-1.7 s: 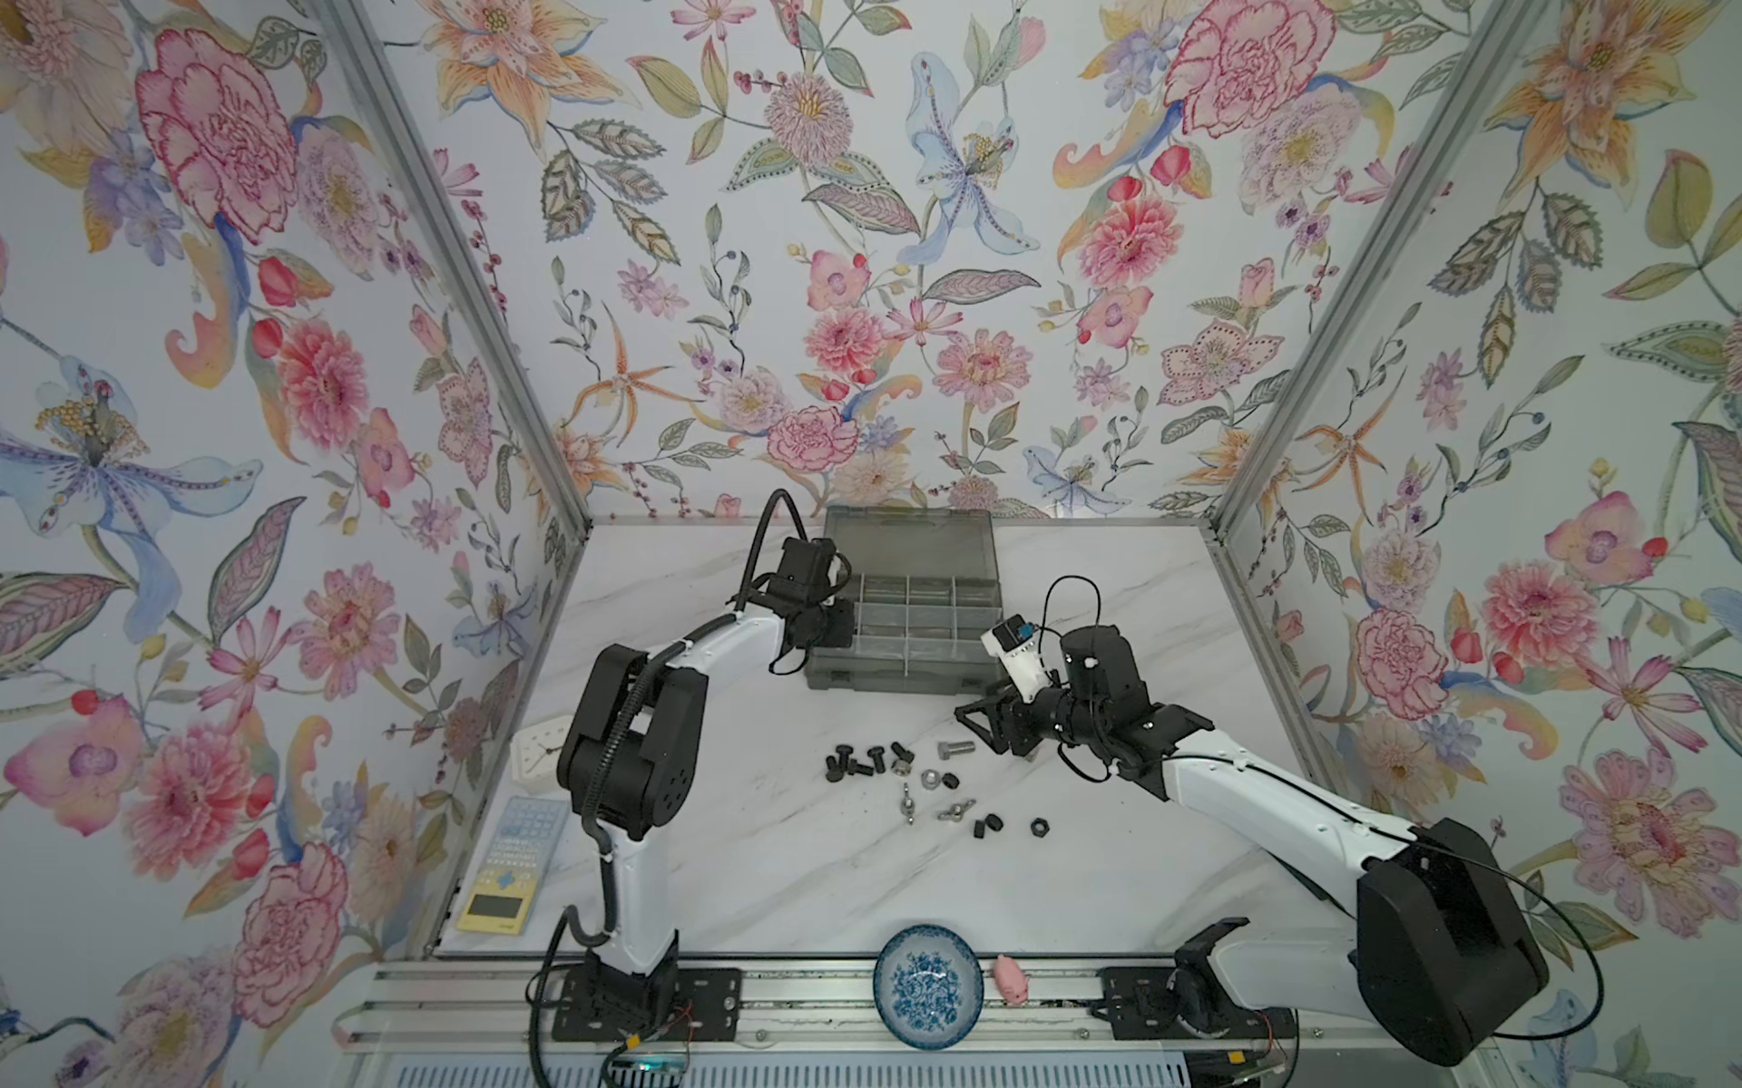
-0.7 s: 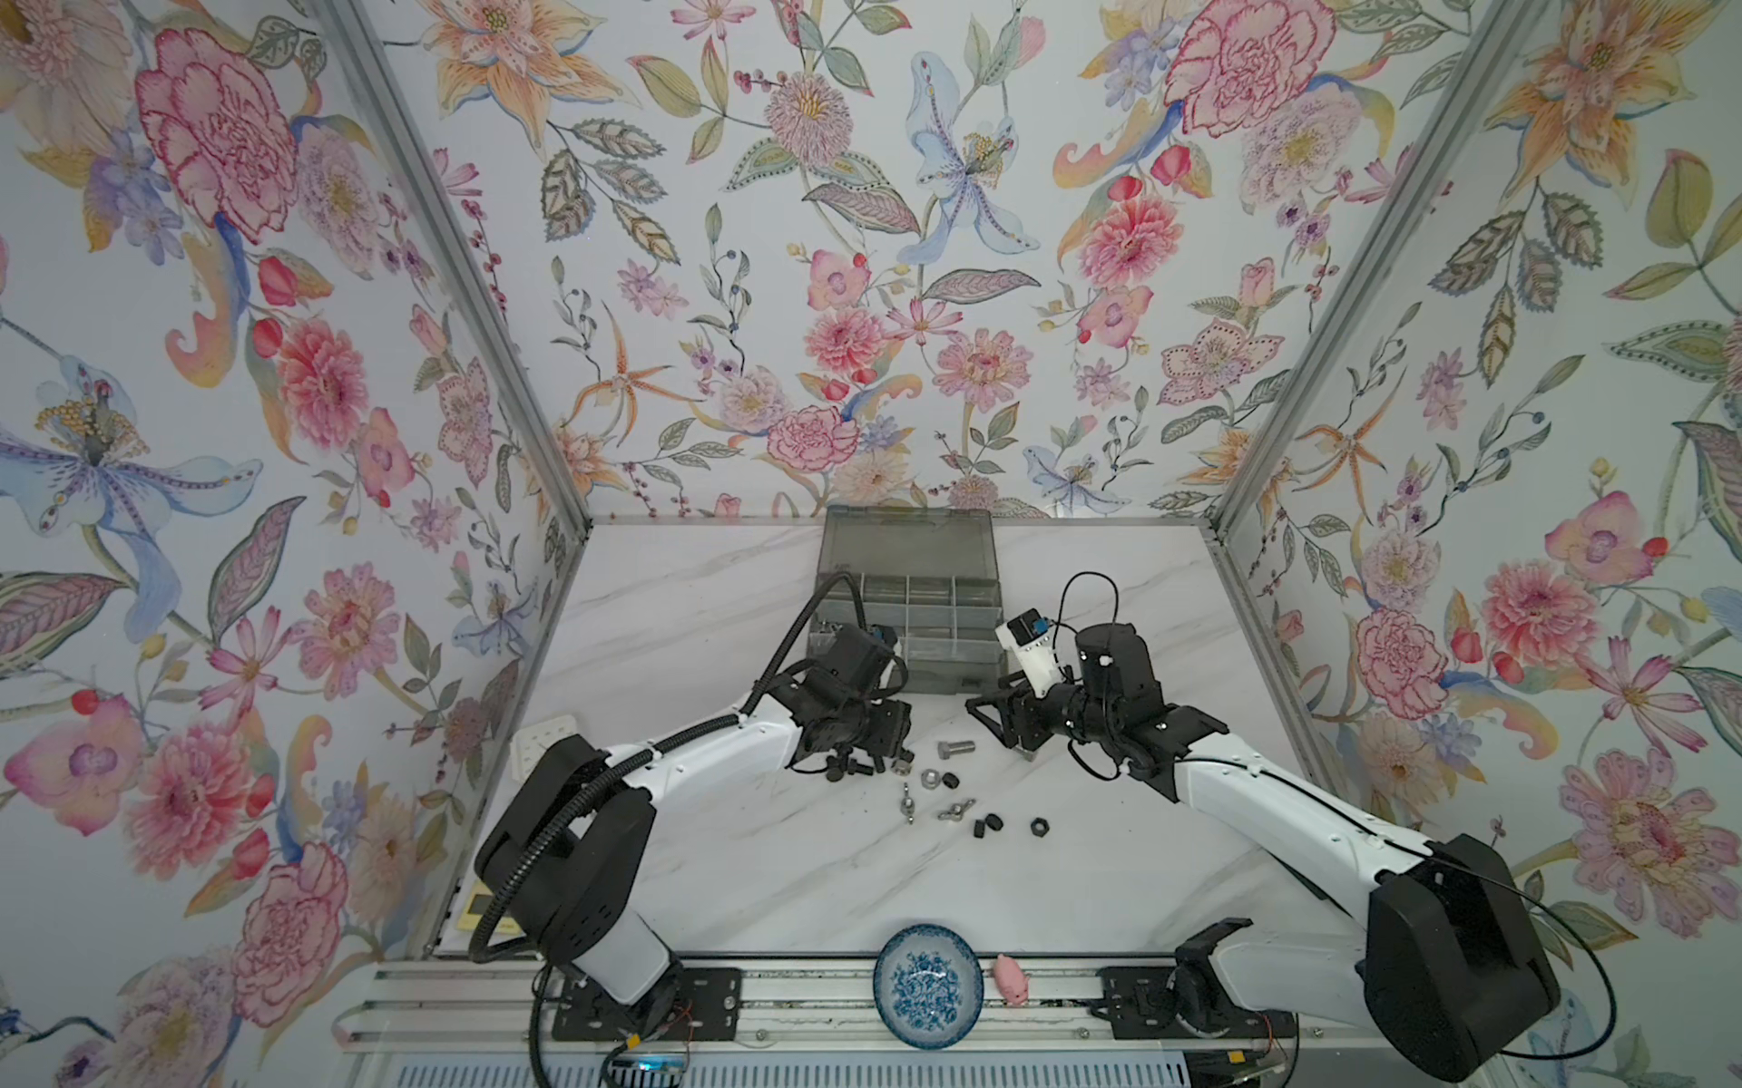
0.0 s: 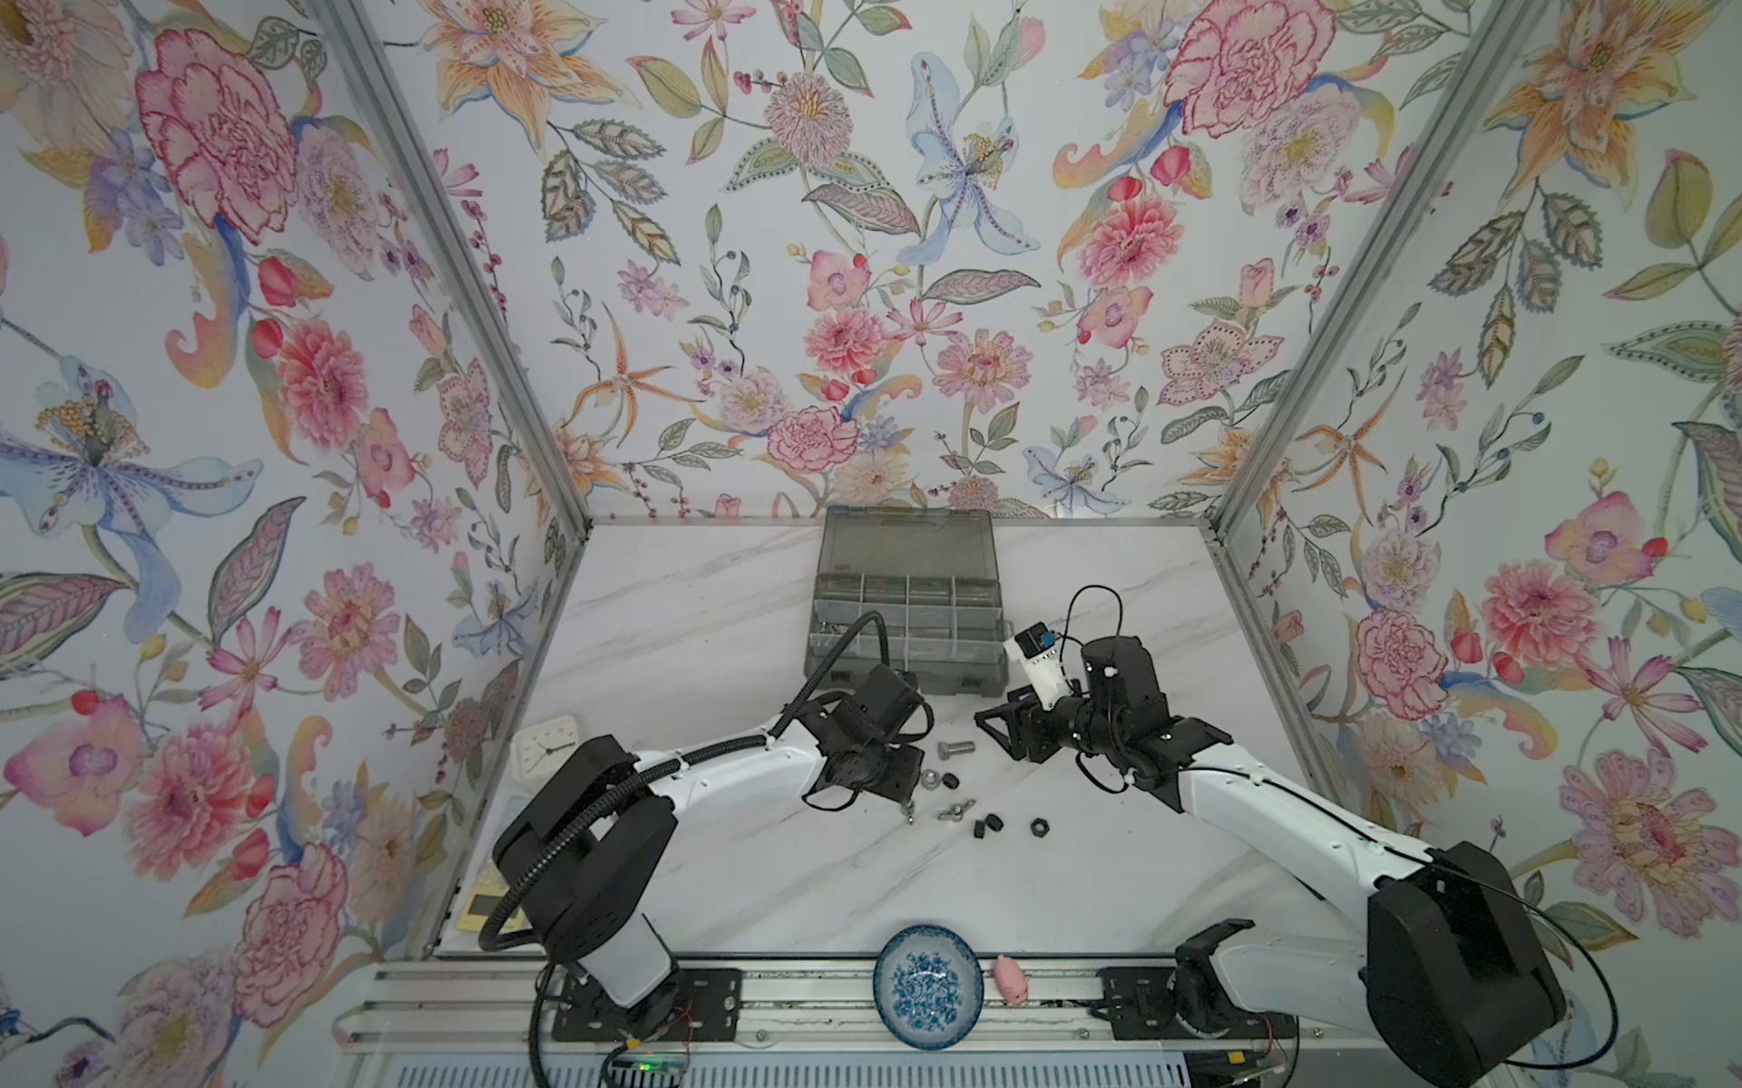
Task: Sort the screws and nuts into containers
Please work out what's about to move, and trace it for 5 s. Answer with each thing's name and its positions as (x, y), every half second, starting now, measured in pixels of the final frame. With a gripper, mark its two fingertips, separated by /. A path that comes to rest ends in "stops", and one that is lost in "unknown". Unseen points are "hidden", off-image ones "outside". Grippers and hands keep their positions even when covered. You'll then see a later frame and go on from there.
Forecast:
robot's left gripper: (886, 769)/(919, 780) (891, 782)/(917, 792) (899, 783)/(920, 792) (906, 786)/(919, 790) (909, 787)/(915, 790) (911, 788)/(914, 789) (909, 747)/(912, 748) (851, 596)/(854, 597) (838, 597)/(841, 597) (828, 592)/(845, 593) (827, 598)/(859, 602)

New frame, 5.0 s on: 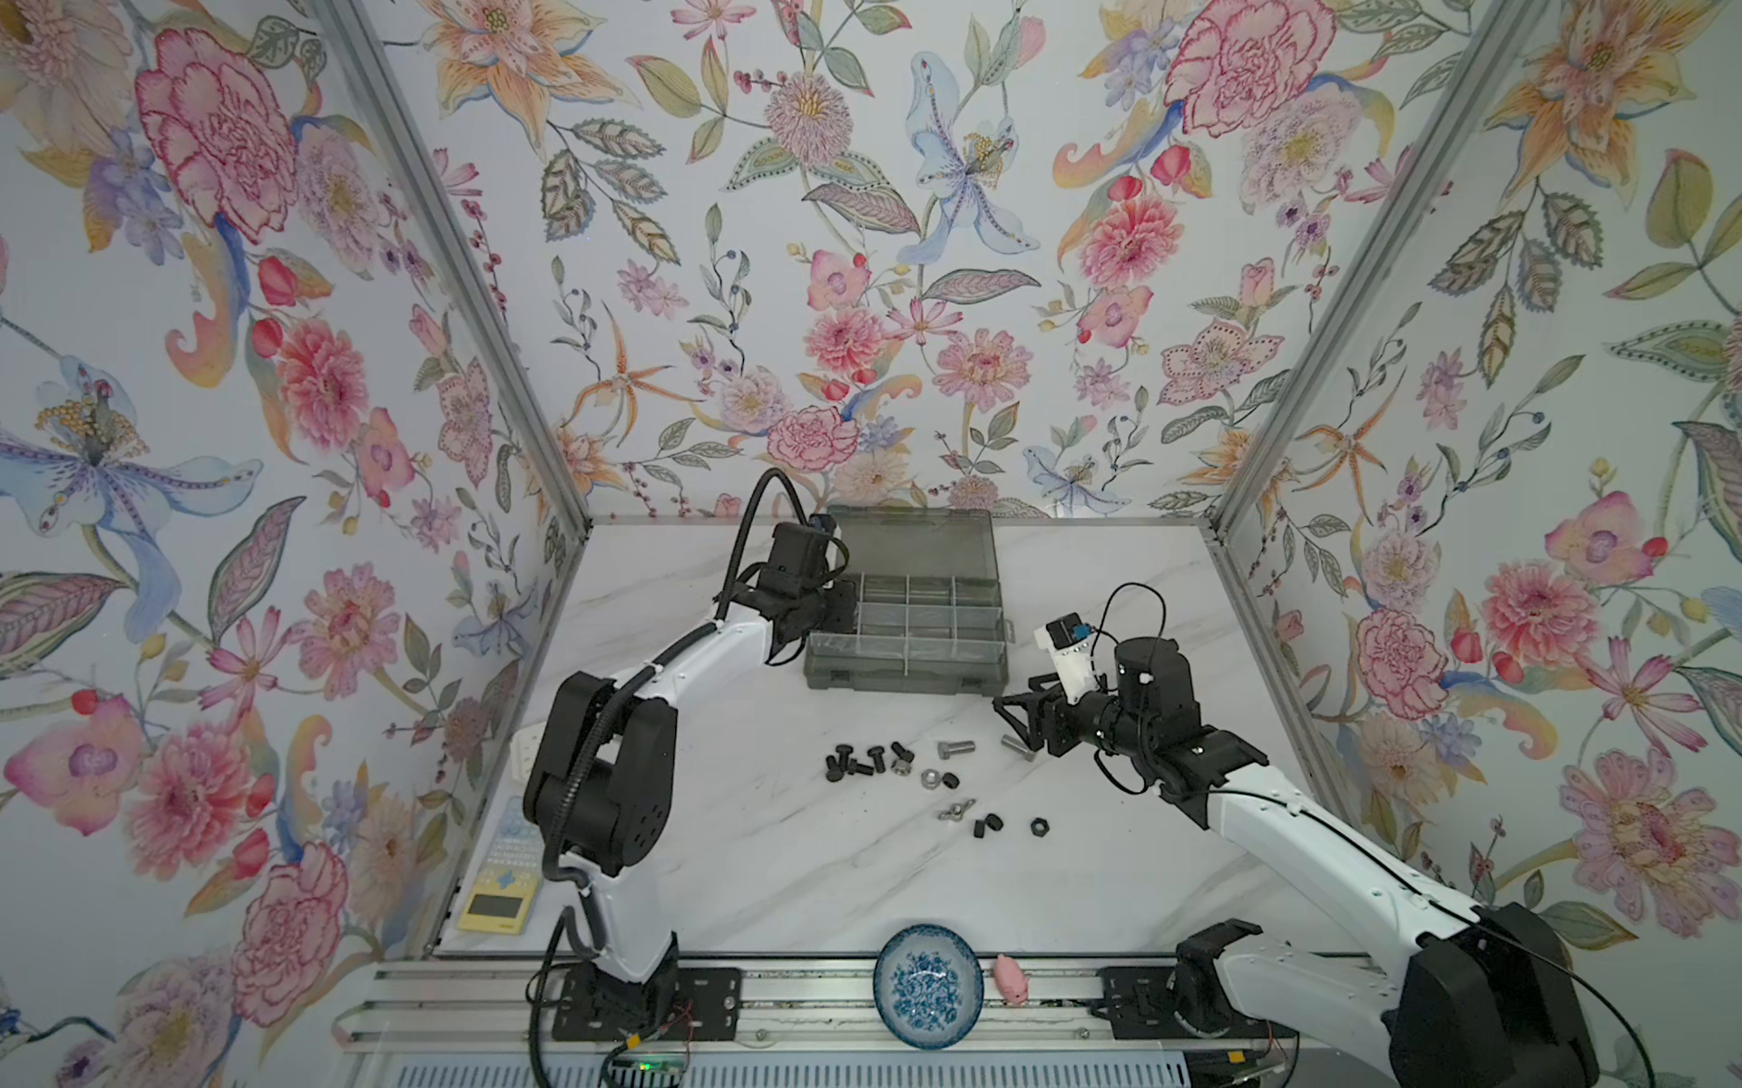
silver wing nut: (955, 811) (955, 811) (955, 811) (955, 811) (955, 811) (955, 811) (955, 811) (956, 809) (951, 785) (912, 715) hidden
robot's left gripper: (827, 598)/(859, 602) (881, 722)/(915, 742) (905, 763)/(938, 794) (923, 790)/(952, 825) (924, 799)/(949, 830) (932, 802)/(951, 827) (941, 812)/(951, 825) (945, 819)/(949, 824) (948, 812)/(950, 815) (879, 695)/(882, 697) (842, 618)/(845, 619)

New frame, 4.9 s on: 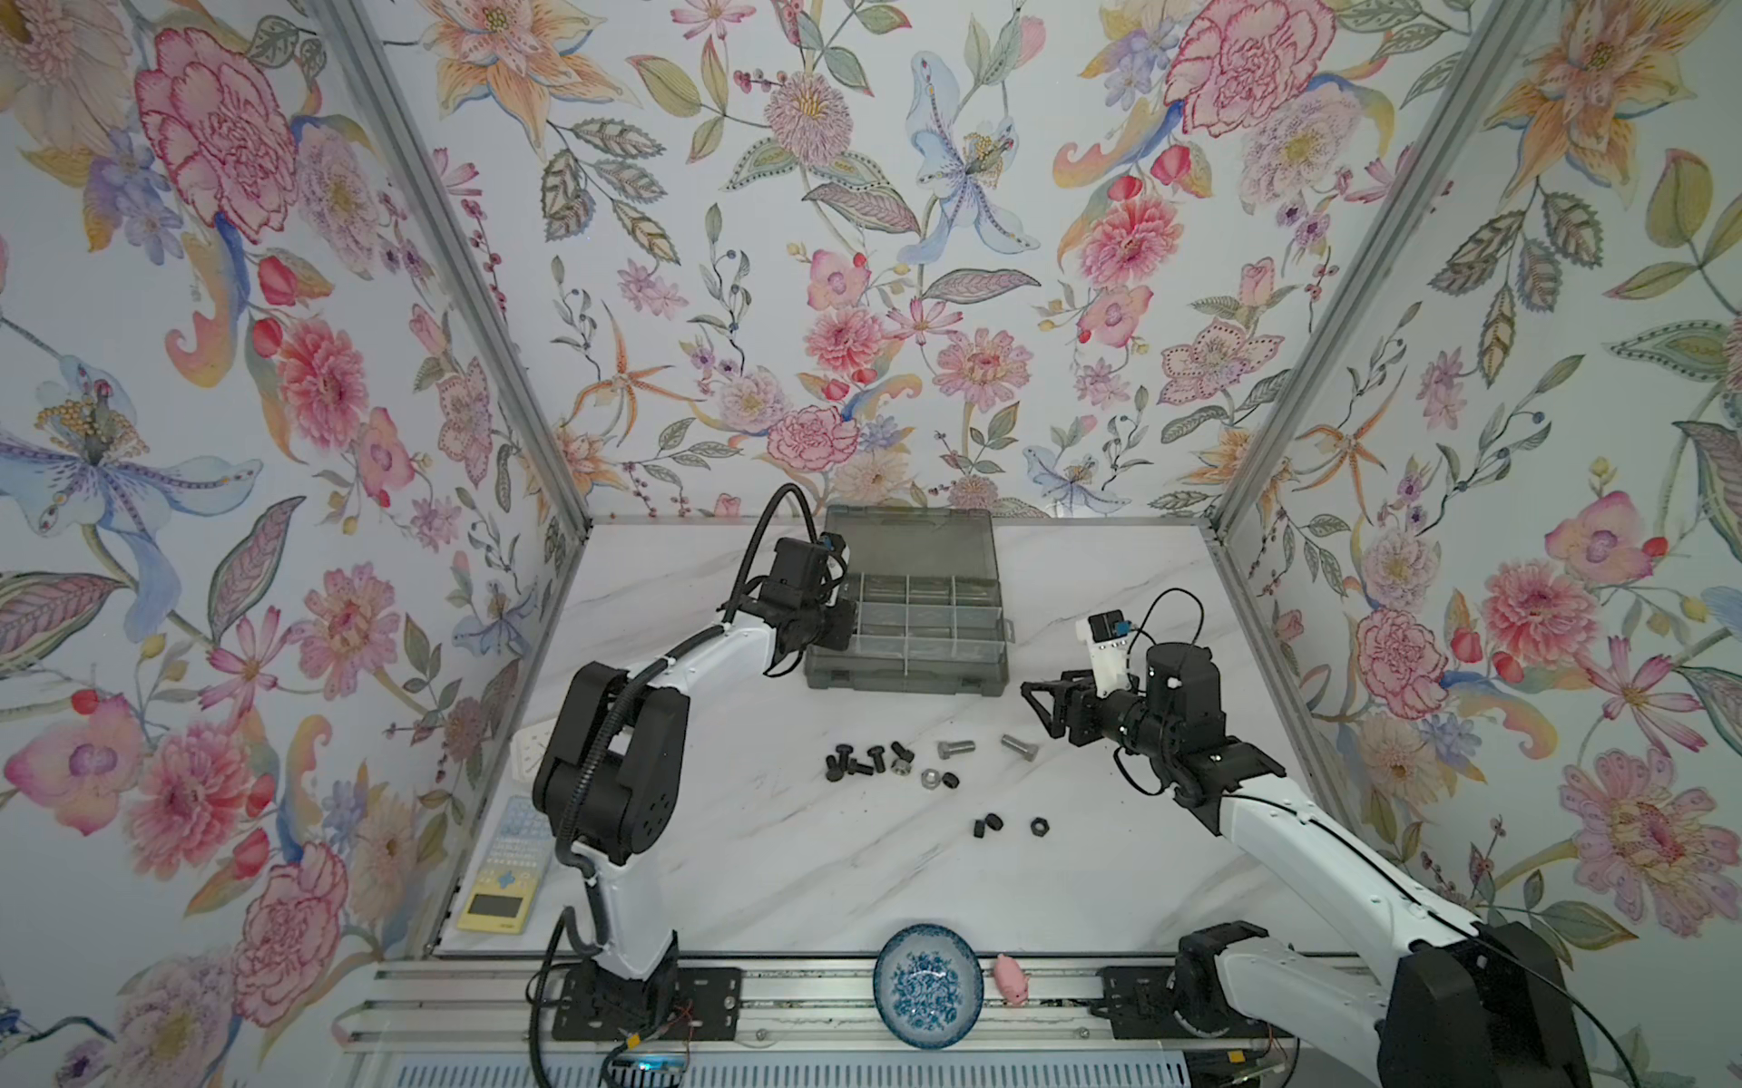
robot's left gripper: (842, 617)/(845, 618) (839, 622)/(842, 622) (837, 624)/(841, 625) (830, 622)/(846, 625) (830, 603)/(856, 609) (821, 660)/(849, 665) (854, 701)/(887, 711) (825, 711)/(862, 718) (818, 713)/(860, 721) stops
robot's right gripper: (1024, 689)/(1061, 678) (1024, 692)/(1061, 682) (1024, 692)/(1061, 682) (1024, 692)/(1061, 681) (1024, 691)/(1061, 681) (1003, 711)/(1038, 697) (959, 733)/(991, 709) (914, 759)/(941, 730) (900, 777)/(925, 748) (897, 782)/(922, 753) (897, 790)/(920, 762)

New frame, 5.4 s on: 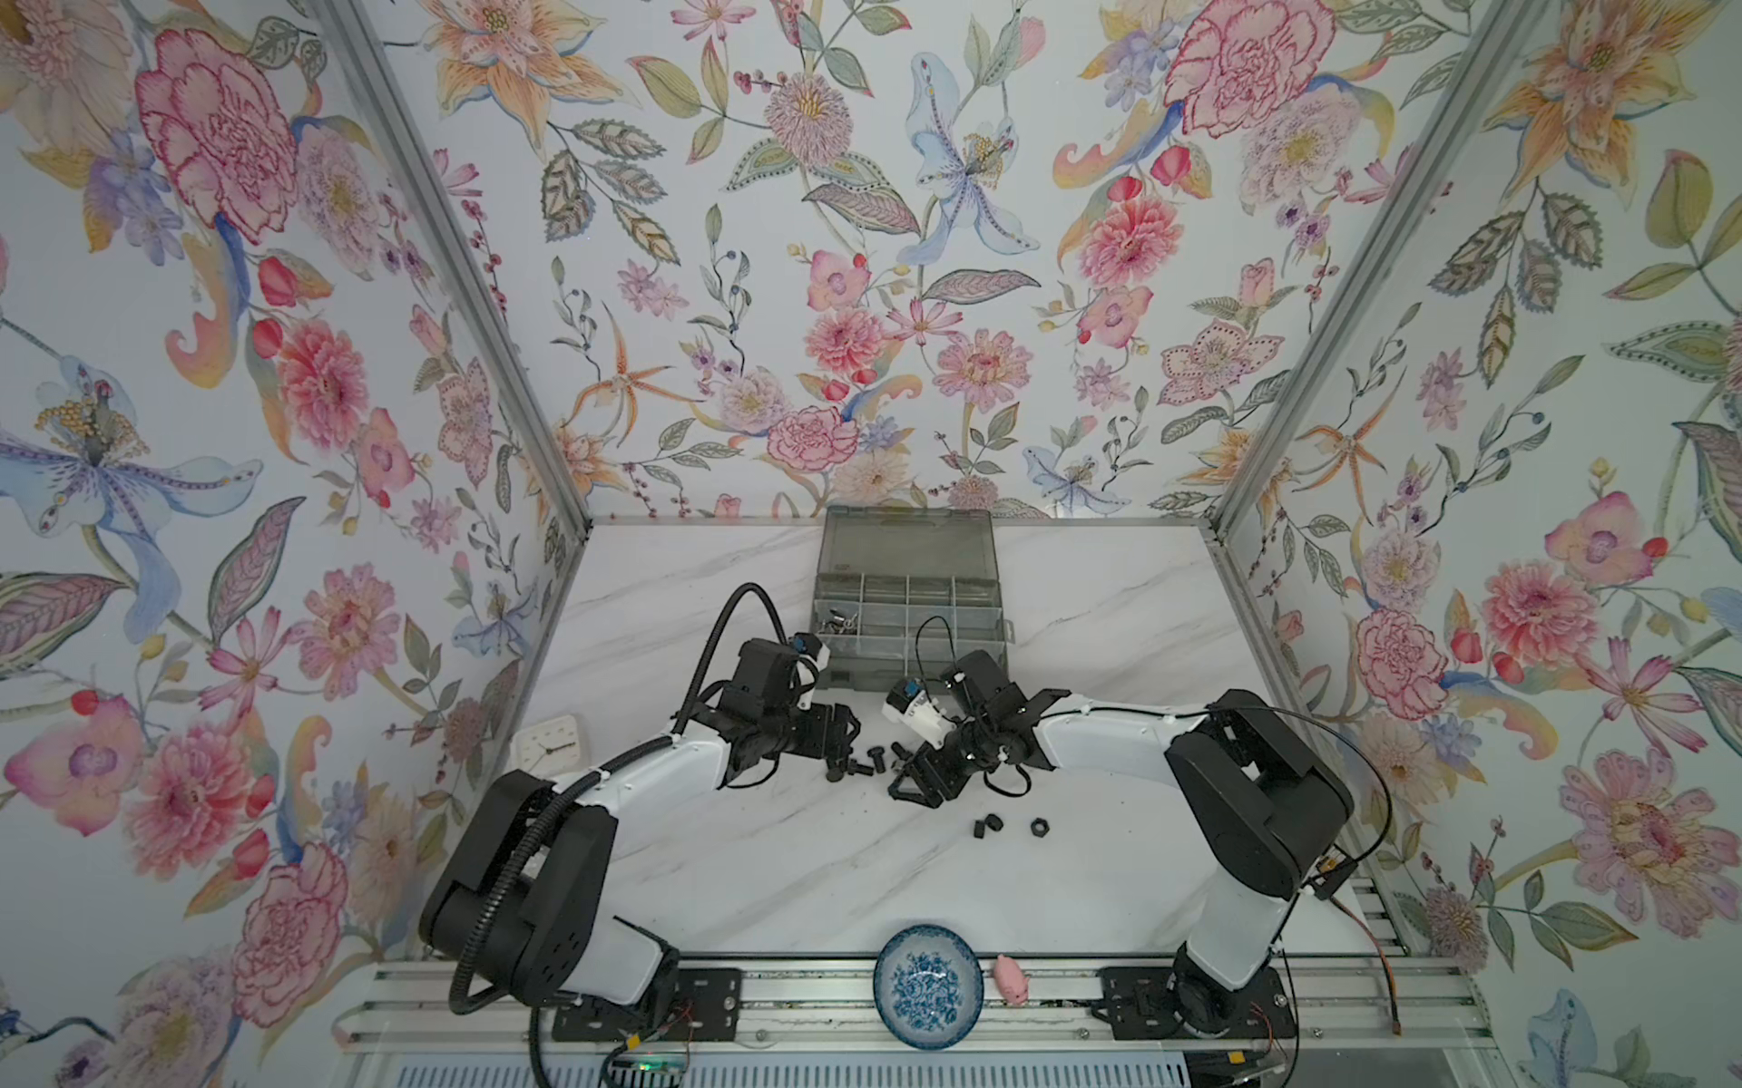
silver hex nut: (901, 767) (901, 767) (899, 767) (898, 767) (898, 763) (906, 696) hidden hidden (879, 642) stops
robot's right gripper: (892, 794)/(913, 767) (885, 788)/(905, 761) (894, 783)/(905, 768) (903, 778)/(907, 772) (901, 773)/(904, 769) (909, 702)/(913, 698) (891, 609)/(895, 606) (885, 617)/(889, 615) (881, 625)/(897, 616) (893, 671)/(916, 652) (901, 770)/(929, 745)

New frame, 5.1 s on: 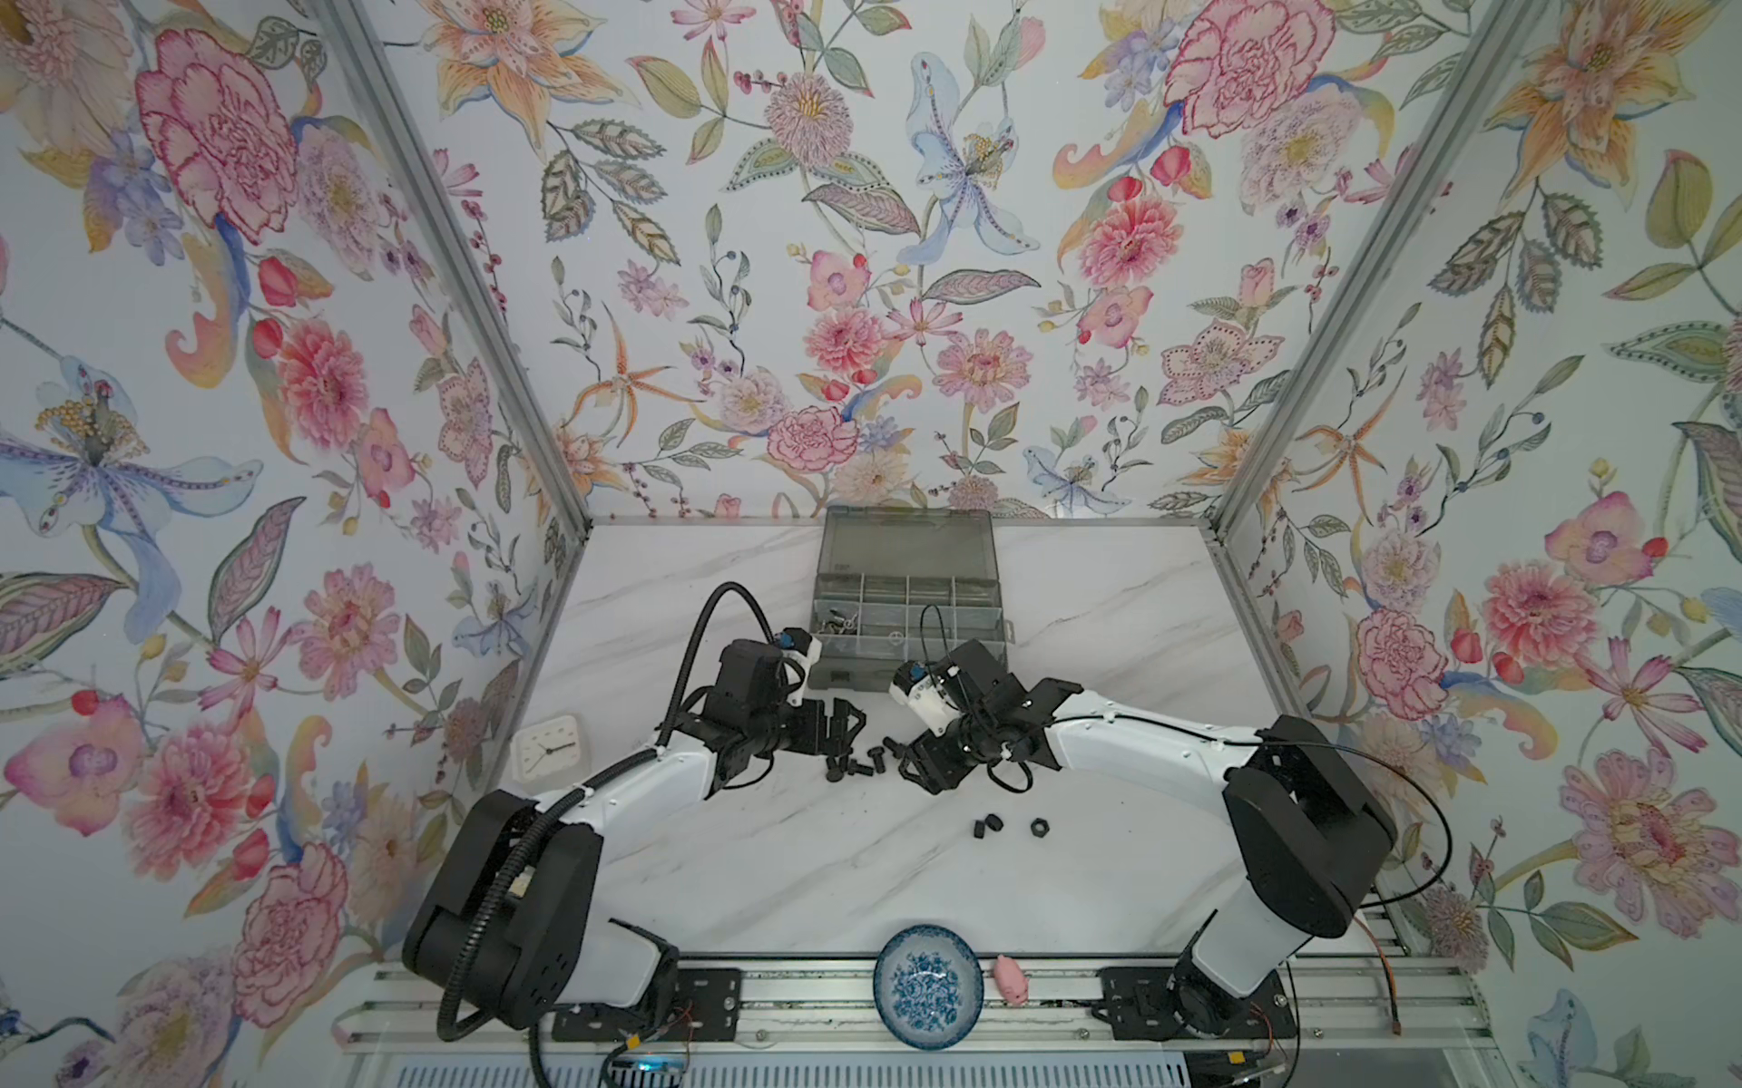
robot's right gripper: (904, 772)/(933, 748) (912, 785)/(941, 764) (916, 789)/(938, 773) (922, 795)/(937, 784) (921, 789)/(931, 781) (923, 783)/(933, 775) (918, 759)/(928, 752) (915, 675)/(924, 668) (894, 609)/(903, 604) (886, 611)/(895, 606) (875, 617)/(896, 605)

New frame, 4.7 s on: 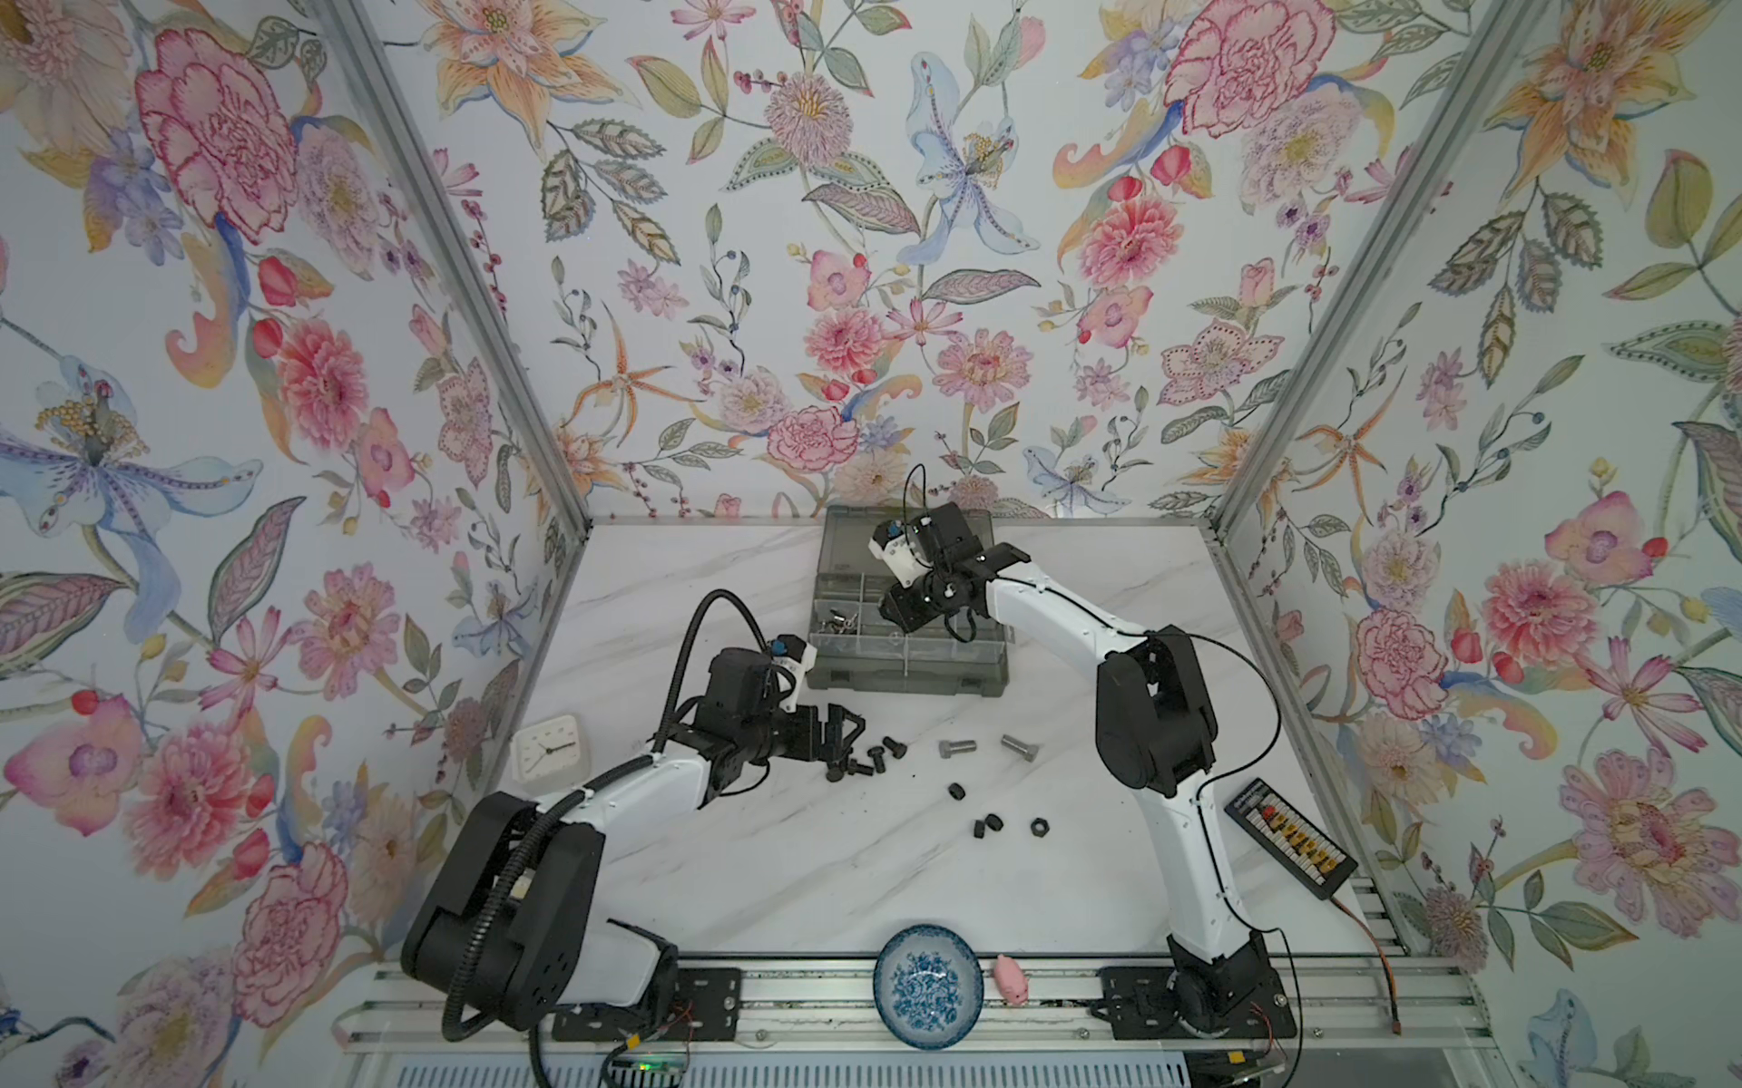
robot's right gripper: (882, 613)/(893, 606) (878, 619)/(902, 604) (927, 679)/(964, 662) (933, 767)/(971, 747) (935, 789)/(970, 767) (942, 798)/(966, 781) (948, 796)/(960, 787) (950, 786)/(955, 783) (945, 670)/(950, 667) (931, 612)/(935, 610) (928, 610)/(932, 608)

